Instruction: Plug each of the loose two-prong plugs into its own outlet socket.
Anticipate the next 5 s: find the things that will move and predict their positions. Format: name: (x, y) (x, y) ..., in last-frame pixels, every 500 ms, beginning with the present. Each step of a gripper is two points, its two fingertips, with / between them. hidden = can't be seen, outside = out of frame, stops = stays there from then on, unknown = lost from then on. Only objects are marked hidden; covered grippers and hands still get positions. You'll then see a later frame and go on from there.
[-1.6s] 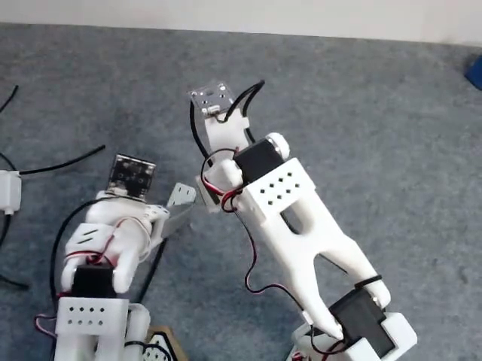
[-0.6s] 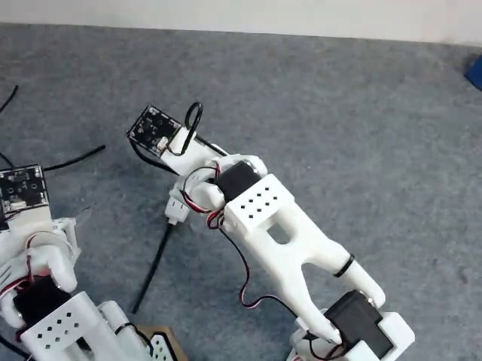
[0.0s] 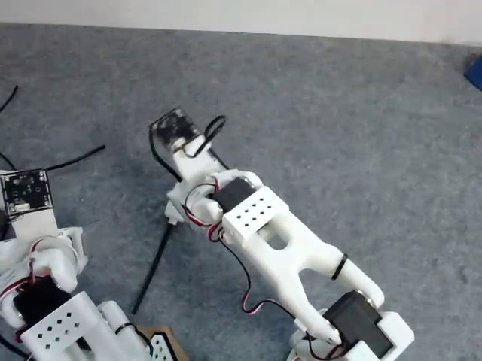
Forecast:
white outlet socket with black cord: (178, 206) (178, 206) (178, 206) (178, 206) (178, 206) (176, 205) (171, 205) (170, 205) (170, 205) (195, 225) (212, 242)
white two-prong plug with black cord: (192, 192) (214, 187) (235, 182) (250, 191) (260, 199) (265, 199) (270, 197) (273, 196) (274, 196) (285, 200) (294, 202)
left gripper: (41, 222)/(98, 220) (46, 216)/(106, 218) (52, 210)/(115, 215) (109, 202)/(161, 223) (154, 197)/(196, 227) (161, 198)/(194, 226) (162, 199)/(188, 224) (160, 197)/(184, 215) (161, 205)/(187, 224) (189, 219)/(197, 241) (207, 227)/(204, 255)
right gripper: (193, 204)/(205, 195) (214, 198)/(226, 190) (235, 193)/(248, 185) (250, 202)/(263, 195) (259, 210)/(273, 203) (264, 210)/(278, 203) (269, 208)/(283, 201) (272, 208)/(286, 201) (273, 208)/(286, 201) (284, 211)/(298, 205) (293, 214)/(307, 207)

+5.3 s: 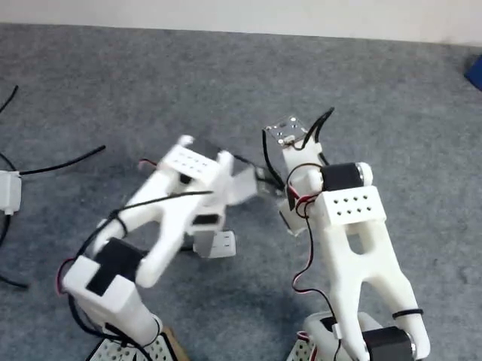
white two-prong plug with black cord: (294, 202) (264, 212) (215, 232) (217, 236) (222, 232) (222, 234) (222, 234) (234, 234) (218, 221) (206, 217) (206, 217)
left gripper: (205, 226)/(203, 256) (123, 183)/(149, 207) (76, 204)/(98, 227) (64, 206)/(88, 228) (30, 201)/(60, 215) (28, 200)/(58, 213) (25, 200)/(56, 213) (25, 200)/(56, 213) (54, 201)/(88, 218) (113, 204)/(143, 230) (185, 224)/(205, 253)
right gripper: (293, 213)/(307, 206) (266, 222)/(275, 210) (220, 241)/(224, 226) (221, 244)/(225, 229) (227, 241)/(231, 226) (227, 243)/(231, 228) (227, 244)/(231, 228) (237, 244)/(243, 230) (236, 225)/(261, 209) (273, 187)/(312, 183) (328, 220)/(349, 216)

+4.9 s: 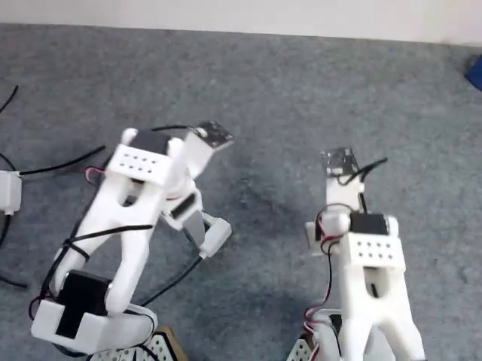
white outlet socket with black cord: (213, 241) (213, 241) (210, 232) (103, 171) (87, 188) stops
white two-prong plug with black cord: (206, 217) (206, 217) (203, 208) (98, 147) (77, 169) stops
left gripper: (181, 222)/(202, 249) (202, 235)/(219, 269) (200, 224)/(215, 242) (92, 168)/(111, 180) (66, 184)/(89, 200) (100, 214)/(119, 225) (133, 238)/(151, 246) (151, 240)/(171, 250) stops
right gripper: (328, 220)/(349, 215) (331, 223)/(349, 221) (331, 223)/(349, 221) (331, 227)/(349, 225) (331, 227)/(349, 225) (339, 240)/(356, 239) (344, 250)/(359, 249) (337, 250)/(352, 249) stops

